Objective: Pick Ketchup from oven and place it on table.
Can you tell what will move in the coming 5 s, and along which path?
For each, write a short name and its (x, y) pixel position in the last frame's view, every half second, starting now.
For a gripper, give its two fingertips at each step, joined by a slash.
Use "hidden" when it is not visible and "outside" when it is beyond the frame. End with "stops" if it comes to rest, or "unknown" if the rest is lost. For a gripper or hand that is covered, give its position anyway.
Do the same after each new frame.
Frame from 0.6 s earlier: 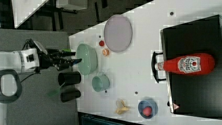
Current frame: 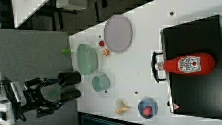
red ketchup bottle: (187, 64) (187, 64) (187, 64) (188, 65) (191, 66) (192, 66) (191, 63) (167, 60) (114, 57) (91, 59) (92, 65)
black two-finger gripper: (62, 80)/(67, 100) (99, 69)/(106, 91) (137, 61)/(145, 85) (170, 59)/(173, 84) (183, 58)/(183, 81) (191, 56)/(190, 78) (191, 53)/(190, 75) (168, 50)/(169, 72) (116, 46)/(121, 68) (88, 51)/(96, 66) (89, 58)/(96, 69)

